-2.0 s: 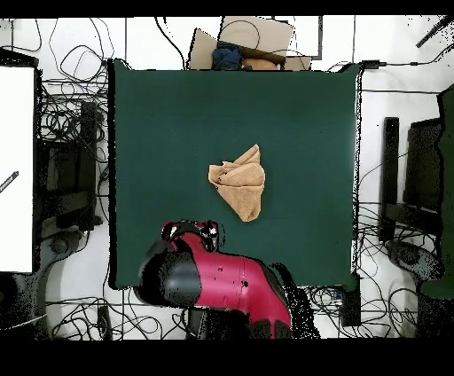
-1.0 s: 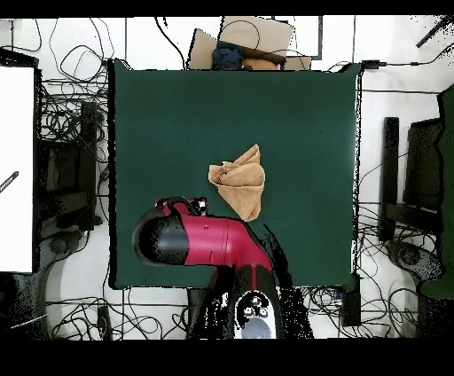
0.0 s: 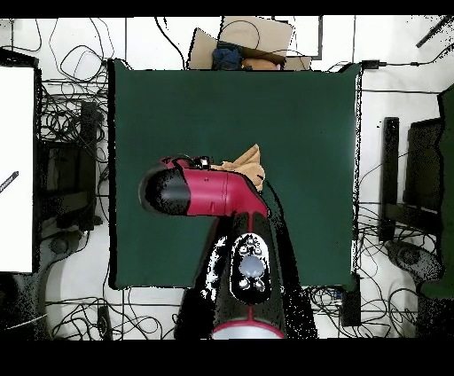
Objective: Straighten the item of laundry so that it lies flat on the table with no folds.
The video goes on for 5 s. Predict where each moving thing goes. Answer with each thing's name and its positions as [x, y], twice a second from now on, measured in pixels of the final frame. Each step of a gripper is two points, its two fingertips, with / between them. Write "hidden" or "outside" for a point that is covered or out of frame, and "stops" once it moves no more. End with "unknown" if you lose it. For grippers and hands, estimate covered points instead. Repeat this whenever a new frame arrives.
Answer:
gripper: [186, 158]/[201, 157] [182, 144]/[197, 142] [190, 140]/[205, 138] [198, 143]/[213, 141] [201, 145]/[216, 143] [205, 147]/[220, 146] [213, 149]/[226, 147] [224, 154]/[237, 152] [232, 157]/[246, 155] [246, 159]/[259, 158] [257, 164]/[270, 163]

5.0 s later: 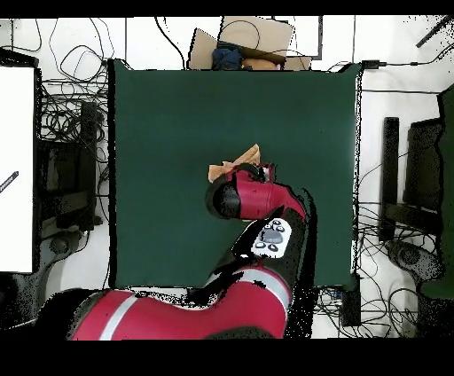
tan towel: [241, 182] [241, 182] [241, 182] [238, 182] [235, 182] [233, 182] [231, 182] [221, 187] [214, 193] [209, 201] [206, 203]
gripper: [257, 164]/[270, 163] [254, 163]/[267, 162] [249, 160]/[262, 160] [240, 156]/[253, 157] [241, 155]/[241, 155] [238, 156]/[238, 156] [234, 155]/[234, 155] [220, 157]/[220, 157] [202, 167]/[202, 167] [194, 176]/[194, 176] [192, 181]/[192, 181]

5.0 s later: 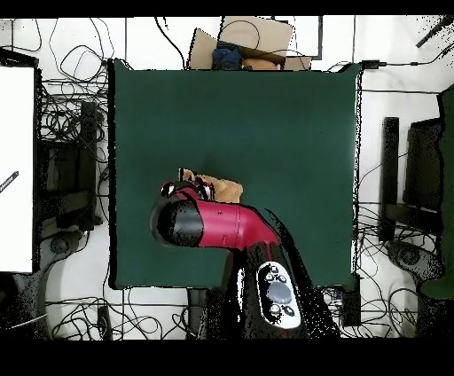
tan towel: [206, 203] [206, 204] [203, 203] [180, 200] [175, 201] [175, 200] [164, 200] [154, 201] [159, 196] [179, 184] [183, 181]
gripper: [192, 181]/[192, 181] [191, 188]/[191, 188] [194, 190]/[194, 190] [163, 188]/[163, 188] [156, 192]/[156, 192] [157, 189]/[157, 189] [144, 187]/[144, 187] [131, 189]/[131, 189] [135, 184]/[135, 184] [172, 165]/[172, 165] [187, 163]/[187, 163]

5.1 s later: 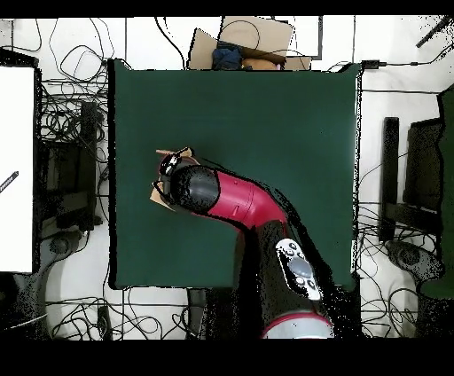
tan towel: [184, 181] [185, 182] [185, 182] [186, 184] [186, 188] [187, 192] [187, 193] [189, 195] [191, 201] [194, 207] [194, 209]
gripper: [183, 166]/[183, 166] [180, 169]/[180, 169] [180, 176]/[180, 176] [176, 184]/[176, 184] [176, 193]/[176, 193] [181, 199]/[181, 199] [183, 202]/[183, 202] [187, 207]/[187, 207] [190, 219]/[190, 219] [192, 230]/[192, 230] [190, 233]/[190, 233]

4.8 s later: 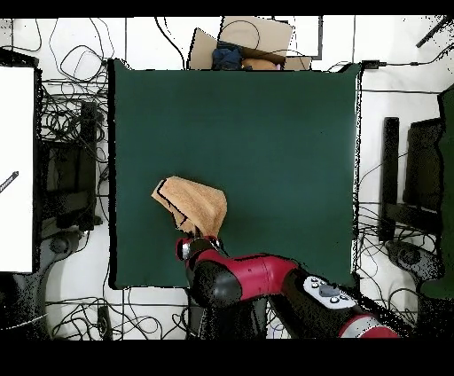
tan towel: [194, 209] [194, 209] [194, 212] [196, 217] [197, 222] [197, 225] [197, 226] [198, 228] [197, 232] [195, 240] [194, 246]
gripper: [191, 232]/[191, 232] [189, 235]/[189, 235] [189, 239]/[189, 239] [191, 247]/[191, 247] [193, 255]/[193, 255] [194, 257]/[194, 257] [193, 261]/[193, 261] [195, 261]/[195, 261] [195, 267]/[195, 267] [194, 279]/[194, 279] [193, 286]/[193, 286]

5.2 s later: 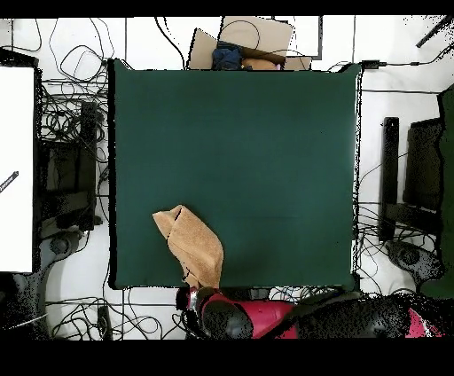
tan towel: [194, 248] [194, 248] [195, 251] [198, 255] [199, 257] [201, 257] [203, 257] [206, 259] [211, 258] [216, 255] [219, 250]
gripper: [194, 286]/[194, 286] [199, 284]/[199, 284] [205, 286]/[205, 286] [213, 288]/[213, 288] [218, 288]/[218, 288] [222, 286]/[222, 286] [230, 281]/[230, 281] [237, 277]/[237, 277] [244, 271]/[244, 271] [250, 262]/[250, 262] [253, 250]/[253, 250]

